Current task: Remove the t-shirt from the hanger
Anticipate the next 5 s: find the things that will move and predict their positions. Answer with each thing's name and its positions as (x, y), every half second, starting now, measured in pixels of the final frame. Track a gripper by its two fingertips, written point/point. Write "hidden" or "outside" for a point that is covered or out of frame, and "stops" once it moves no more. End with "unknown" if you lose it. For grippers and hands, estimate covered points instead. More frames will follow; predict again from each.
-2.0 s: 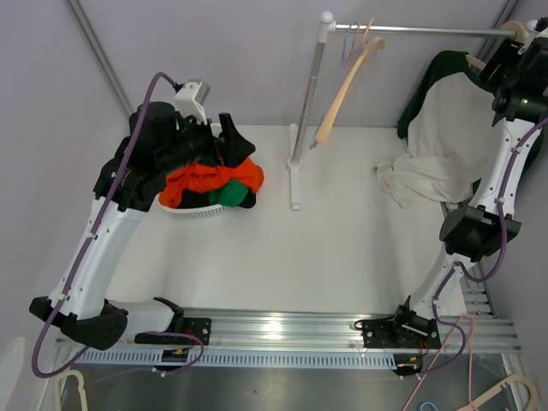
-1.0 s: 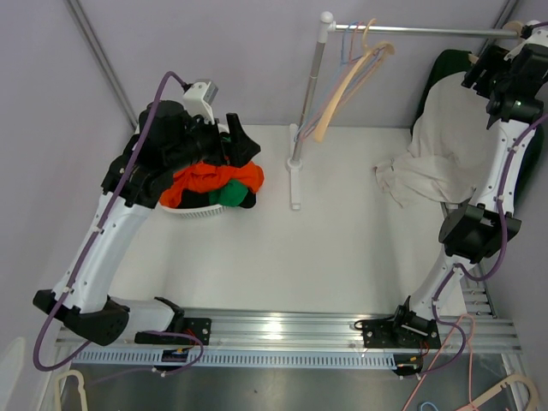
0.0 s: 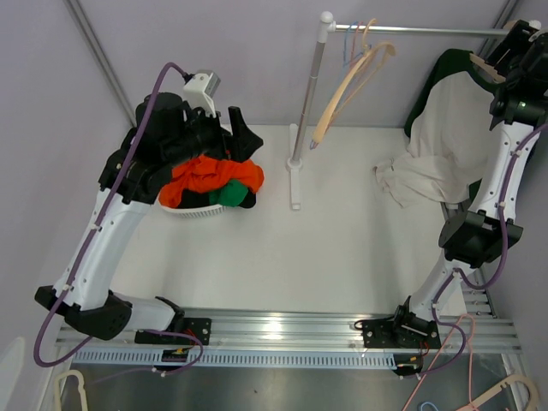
white t-shirt with green sleeves: (452, 134) (448, 133) (442, 132) (421, 126) (388, 122) (393, 125) (395, 125) (397, 125) (398, 141) (387, 190) (381, 213)
beige plastic hanger: (497, 69) (490, 68) (481, 67) (432, 65) (400, 65) (404, 66) (410, 65) (416, 63) (420, 81) (414, 141) (405, 167)
robot's left gripper: (231, 134)/(261, 141) (234, 135)/(264, 142) (235, 139)/(265, 145) (235, 149)/(264, 156) (231, 151)/(260, 158) (231, 151)/(259, 158) (230, 150)/(259, 158) (229, 151)/(258, 158) (234, 164)/(262, 175) (306, 225)/(326, 258) (349, 237)/(363, 276)
robot's right gripper: (502, 45)/(528, 55) (502, 55)/(502, 55) (492, 54)/(492, 54) (444, 51)/(444, 51) (406, 49)/(416, 50) (407, 46)/(408, 46) (402, 42)/(402, 42) (415, 37)/(415, 37) (426, 66)/(427, 66) (444, 125)/(444, 125) (424, 136)/(424, 136)

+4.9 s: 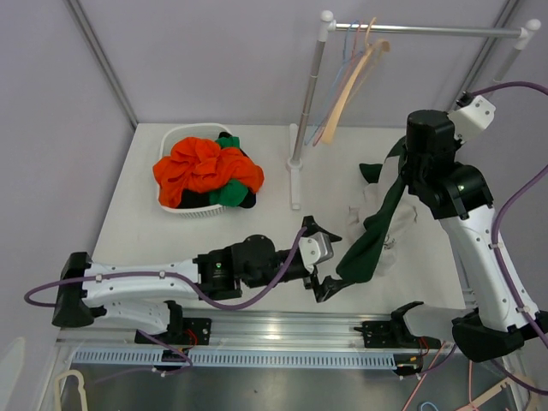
white t-shirt with green sleeves: (381, 212) (378, 218) (370, 231) (351, 238) (326, 226) (254, 168) (206, 134) (205, 157) (214, 166) (218, 168) (220, 170)
beige plastic hanger: (408, 166) (394, 169) (398, 164) (392, 188) (401, 181) (403, 122) (396, 80) (391, 72) (384, 73) (381, 81) (386, 86)
robot's left gripper: (342, 240)/(356, 279) (373, 249)/(373, 249) (352, 307)/(352, 307) (338, 286)/(338, 286) (281, 209)/(281, 209) (262, 52)/(262, 52) (137, 23)/(137, 23) (164, 98)/(164, 98) (188, 144)/(188, 144) (200, 152)/(200, 152) (208, 158)/(216, 152)
robot's right gripper: (428, 135)/(429, 136) (416, 137)/(417, 137) (420, 127)/(420, 128) (389, 150)/(389, 151) (429, 136)/(429, 137) (416, 66)/(417, 66) (416, 28)/(417, 28) (404, 22)/(404, 23) (391, 27)/(391, 27) (381, 42)/(381, 42) (376, 47)/(387, 49)

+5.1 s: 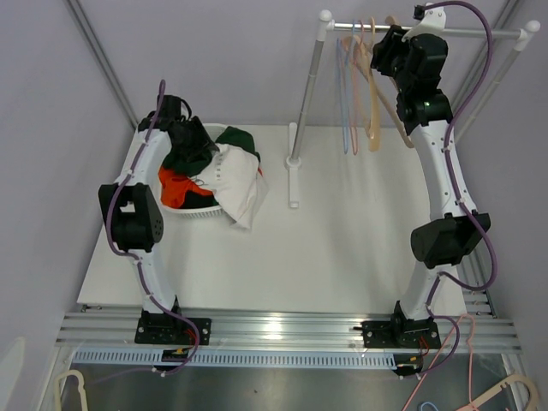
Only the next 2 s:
robot's left gripper: (207, 159)/(218, 150) (197, 152)/(212, 142) (166, 157)/(189, 143) (165, 202)/(194, 196) (180, 217)/(207, 219)
robot's right gripper: (375, 47)/(390, 50) (389, 37)/(408, 41) (397, 60)/(436, 68) (403, 154)/(437, 165) (386, 195)/(414, 206)

